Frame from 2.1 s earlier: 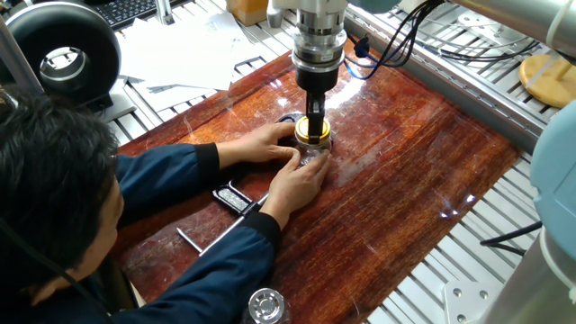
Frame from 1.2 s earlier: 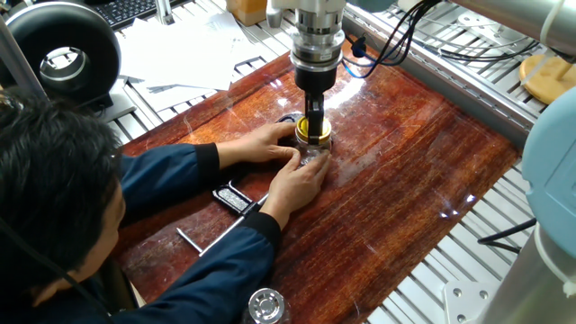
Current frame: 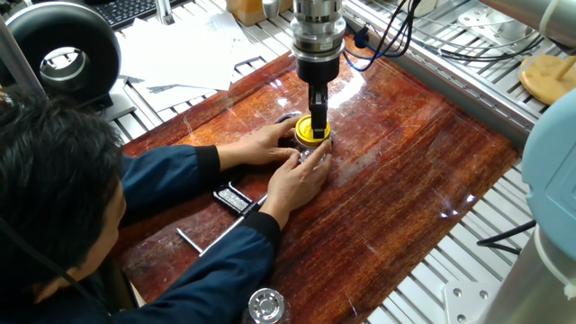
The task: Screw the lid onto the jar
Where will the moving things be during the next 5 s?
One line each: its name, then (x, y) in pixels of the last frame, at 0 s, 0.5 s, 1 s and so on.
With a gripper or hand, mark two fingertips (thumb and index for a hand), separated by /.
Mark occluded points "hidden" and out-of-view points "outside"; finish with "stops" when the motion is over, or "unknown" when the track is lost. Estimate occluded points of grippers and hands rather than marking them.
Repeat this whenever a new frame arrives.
gripper: (317, 137)/(317, 115) (319, 135)/(318, 112) (318, 132)/(313, 109) (318, 128)/(309, 106) (323, 126)/(313, 104) (322, 127)/(312, 105) (325, 125)/(313, 103) (326, 124)/(314, 103) (327, 124)/(314, 103) (326, 124)/(314, 103) (325, 127)/(310, 105)

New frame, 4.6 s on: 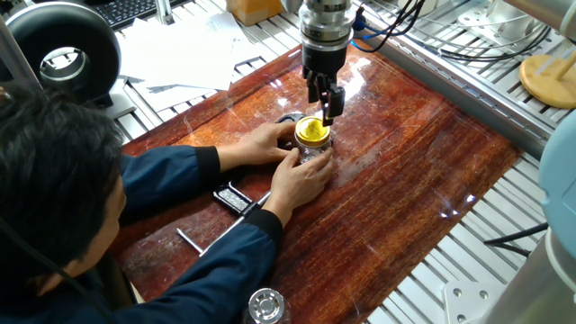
gripper: (326, 125)/(313, 103) (325, 128)/(309, 105) (325, 133)/(302, 110) (325, 140)/(299, 117) (325, 143)/(299, 120) (323, 144)/(302, 126) (322, 144)/(306, 128) (320, 145)/(307, 129) (322, 147)/(312, 131) (320, 144)/(316, 127) (314, 147)/(314, 130)

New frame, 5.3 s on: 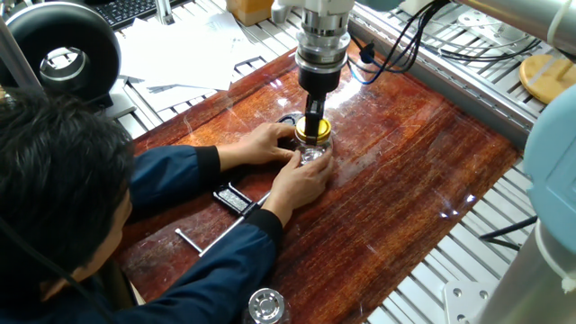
hand on the left: (294, 154)/(298, 129) (294, 154)/(298, 129) (294, 154)/(299, 129) (294, 154)/(298, 129) (294, 155)/(297, 129) (294, 155)/(296, 124) (294, 155)/(297, 125) (294, 155)/(298, 126) (294, 155)/(298, 126) (294, 155)/(298, 126) (276, 159)/(280, 129)
gripper: (309, 147)/(313, 130) (307, 142)/(314, 125) (301, 139)/(314, 116) (298, 140)/(311, 116) (291, 137)/(305, 113) (297, 125)/(305, 100) (304, 118)/(307, 101) (313, 112)/(313, 112) (321, 133)/(309, 113) (331, 137)/(301, 113) (332, 134)/(299, 114)

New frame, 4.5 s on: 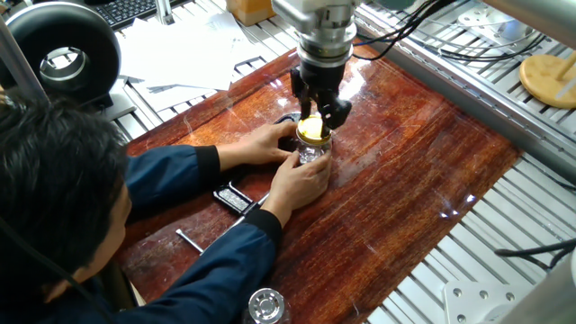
hand on the left: (294, 155)/(298, 126) (276, 159)/(280, 129) (264, 162)/(269, 131) (278, 159)/(282, 131) (292, 155)/(294, 131) stops
hand on the right: (297, 151)/(329, 151) (295, 157)/(328, 158) (294, 161)/(328, 163) (296, 156)/(328, 157) (298, 151)/(329, 151) stops
gripper: (330, 137)/(301, 112) (332, 134)/(299, 113) (333, 139)/(299, 118) (333, 141)/(300, 121) (331, 143)/(300, 122) (328, 144)/(303, 125) (326, 145)/(304, 127) (327, 148)/(307, 129) (322, 150)/(310, 131) (312, 153)/(305, 130) (310, 139)/(309, 113)

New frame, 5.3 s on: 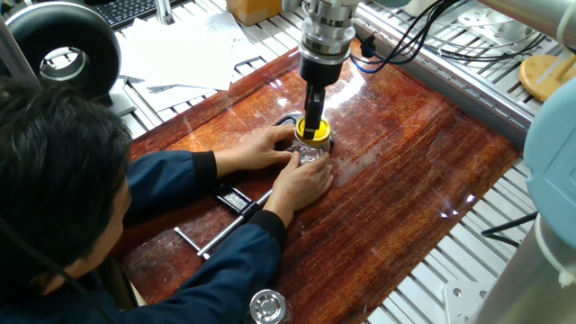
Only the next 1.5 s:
gripper: (307, 137)/(308, 111) (303, 131)/(307, 107) (303, 117)/(303, 117) (302, 119)/(303, 119)

